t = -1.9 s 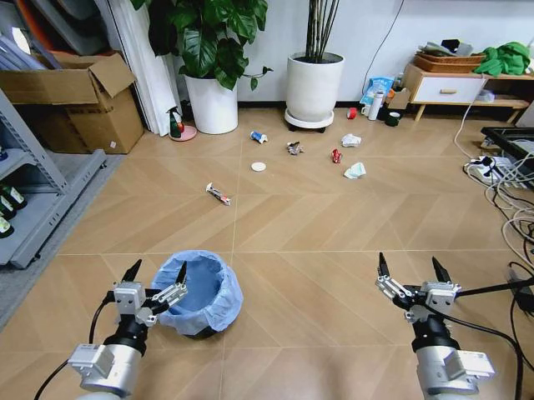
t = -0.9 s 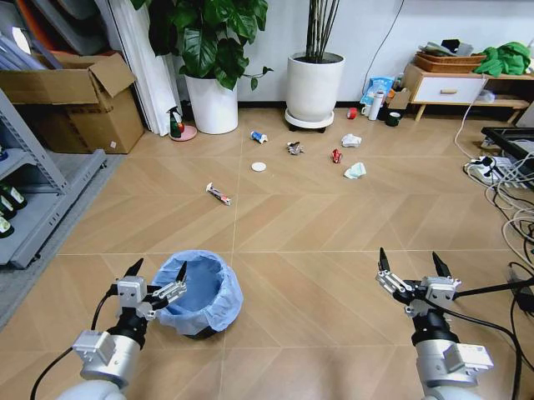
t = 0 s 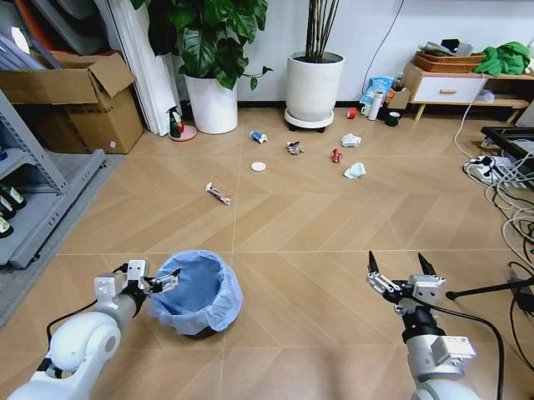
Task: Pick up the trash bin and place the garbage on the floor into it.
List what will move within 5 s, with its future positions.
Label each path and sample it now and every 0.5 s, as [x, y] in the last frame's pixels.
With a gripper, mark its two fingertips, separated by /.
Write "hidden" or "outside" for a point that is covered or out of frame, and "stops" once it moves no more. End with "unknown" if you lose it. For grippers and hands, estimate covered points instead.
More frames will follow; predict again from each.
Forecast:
trash bin with blue liner: [196, 294] [196, 294] [196, 294] [197, 294] [198, 288] [194, 259] [193, 244] [196, 250] [199, 252] stops
toothpaste box: [218, 194] [218, 194] [218, 194] [218, 194] [218, 194] [218, 194] [218, 194] [219, 195] [228, 199] [240, 206] [249, 219]
white round lid: [259, 167] [259, 167] [259, 167] [259, 167] [259, 167] [259, 167] [259, 167] [259, 167] [268, 170] [278, 175] [288, 185]
crumpled grey-white paper: [295, 148] [295, 148] [295, 148] [295, 148] [295, 148] [295, 148] [295, 149] [296, 149] [304, 151] [315, 155] [324, 163]
robot's left gripper: [148, 271]/[179, 271] [149, 274]/[177, 273] [156, 281]/[182, 281] [161, 280]/[174, 280] [170, 280]/[170, 280] [161, 263]/[161, 263] [151, 248]/[152, 248] [152, 246]/[152, 246] [154, 245]/[154, 245] stops
robot's right gripper: [415, 254]/[373, 254] [403, 254]/[363, 255] [402, 254]/[362, 255] [404, 254]/[364, 254] [404, 255]/[364, 255] [420, 246]/[379, 243] [431, 239]/[387, 237] [430, 244]/[386, 242] stops

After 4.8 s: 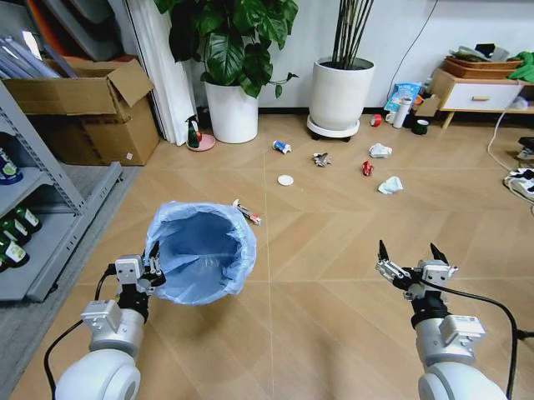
trash bin with blue liner: [201, 252] [202, 254] [202, 255] [203, 255] [200, 255] [190, 254] [180, 254] [177, 254] [178, 254] stops
toothpaste box: [247, 212] [251, 229] [256, 250] [263, 276] [272, 305] [273, 310] [273, 315] [274, 317] [274, 317] [274, 313] [275, 306]
white round lid: [285, 180] [291, 192] [297, 207] [306, 225] [317, 246] [319, 249] [320, 252] stops
crumpled grey-white paper: [321, 159] [329, 169] [337, 181] [347, 196] [361, 212] [362, 214] stops
robot's left gripper: [157, 245]/[157, 245] [158, 246]/[158, 246] [159, 247]/[159, 247] [159, 247]/[159, 247] [159, 248]/[159, 248] [159, 247]/[159, 247] [140, 251]/[140, 251] [130, 252]/[130, 252] [133, 252]/[133, 252] stops
robot's right gripper: [428, 245]/[384, 242] [426, 244]/[382, 242] [425, 244]/[381, 243] [423, 244]/[380, 243] [422, 245]/[379, 243] [392, 249]/[356, 255] [328, 272]/[307, 289] [275, 298]/[259, 319] [281, 310]/[265, 328] [282, 317]/[274, 325] [278, 319]/[278, 319]

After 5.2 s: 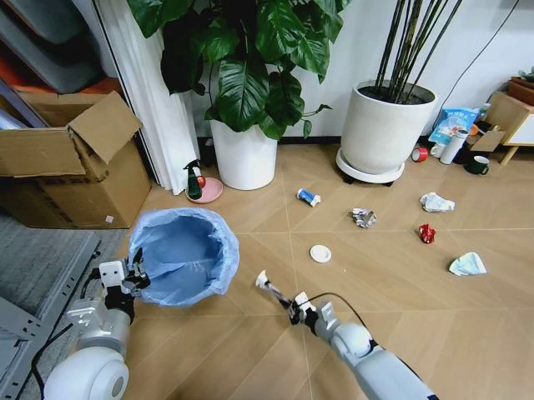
trash bin with blue liner: [184, 257] [194, 266] [210, 272] [214, 270] [210, 270] [207, 269] [207, 272] [208, 271] [209, 273] [209, 275] [209, 278]
toothpaste box: [277, 294] [291, 227] [241, 202] [206, 217] [205, 237] [204, 257] [204, 259] [205, 259] [207, 262] [206, 265] [206, 267]
white round lid: [320, 253] [320, 253] hidden [320, 253] hidden hidden [320, 253] [320, 253] [321, 256] [323, 264] [327, 280]
crumpled grey-white paper: [364, 217] [364, 217] [364, 217] [364, 217] [364, 217] [364, 217] [364, 217] [364, 217] [365, 220] [368, 226] [373, 238]
robot's left gripper: [140, 252]/[140, 252] [153, 258]/[154, 258] [177, 259]/[177, 259] [180, 257]/[181, 257] [177, 255]/[178, 255] [172, 258]/[172, 258] [172, 260]/[172, 260] [172, 261]/[173, 261] [173, 262]/[174, 262] [173, 264]/[173, 264] [172, 267]/[172, 267]
robot's right gripper: [280, 303]/[280, 303] [294, 239]/[294, 239] [243, 212]/[243, 212] [211, 227]/[211, 227] [220, 227]/[204, 241] [269, 196]/[242, 210] [325, 212]/[298, 221] [362, 229]/[334, 235] [376, 238]/[347, 242] [371, 241]/[343, 244] [369, 242]/[341, 246]

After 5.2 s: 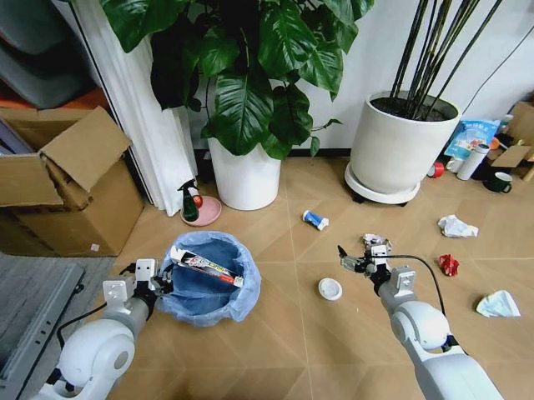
white round lid: [330, 289] [337, 314] [343, 342] [344, 360] [326, 362] [310, 364] [296, 364] [288, 364] [288, 364] [285, 362] [284, 356]
crumpled grey-white paper: [376, 245] [383, 261] hidden hidden [375, 299] [369, 299] [357, 300] [350, 300] stops
robot's right gripper: [368, 242]/[340, 246] [368, 242]/[340, 247] [367, 242]/[339, 247] [367, 244]/[339, 249] [367, 244]/[339, 250] [367, 246]/[339, 252] [367, 247]/[339, 252] [367, 247]/[339, 254] [337, 282]/[321, 306] [306, 321]/[296, 349] [298, 329]/[290, 349]

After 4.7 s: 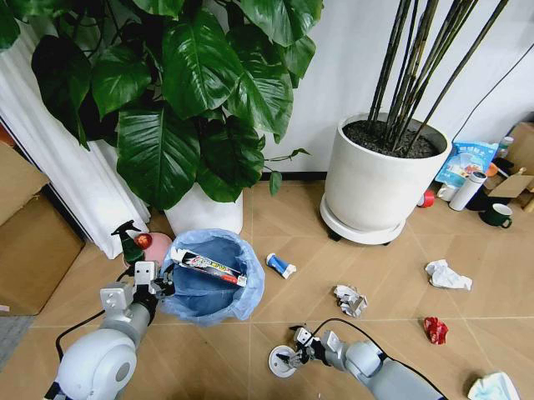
toothpaste box: [209, 267] [209, 266] [209, 266] [211, 267] [212, 270] [214, 268] [218, 265] stops
white round lid: [283, 361] [285, 352] [285, 343] [290, 320] [299, 249] [268, 221] [250, 244] [233, 268] [219, 295] stops
robot's left gripper: [173, 268]/[173, 268] [174, 268]/[174, 268] [172, 267]/[173, 267] [173, 265]/[173, 265] [174, 265]/[174, 265] [176, 265]/[176, 265] [179, 265]/[180, 265] [189, 258]/[189, 258] [189, 258]/[189, 258] [184, 258]/[185, 258] [184, 260]/[184, 260]
robot's right gripper: [302, 323]/[291, 348] [294, 333]/[288, 347] [284, 343]/[284, 343] [286, 342]/[286, 342] [286, 337]/[286, 338] [301, 293]/[301, 293] [290, 205]/[286, 207] [247, 216]/[230, 234] [247, 235]/[227, 262] [254, 221]/[231, 243] [327, 244]/[302, 252]

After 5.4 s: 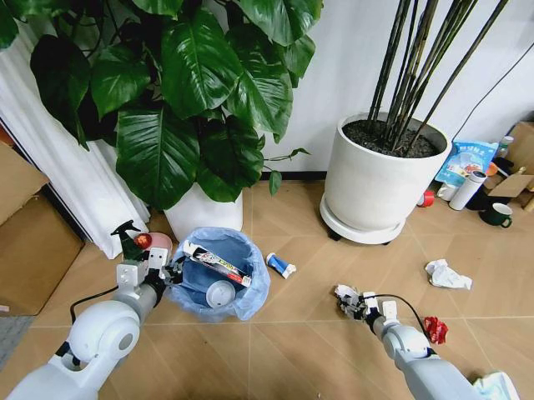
crumpled grey-white paper: [350, 300] [346, 298] [345, 265] [311, 229] [254, 228] [223, 252] [225, 257] [228, 253] stops
robot's right gripper: [363, 284]/[344, 287] [352, 301]/[348, 302] [348, 292]/[348, 292] [329, 212]/[329, 212] [255, 234]/[255, 234] [235, 255]/[230, 260] [247, 250]/[229, 269] [261, 236]/[238, 260] [265, 218]/[240, 239] [298, 209]/[273, 222] [311, 245]/[291, 257]

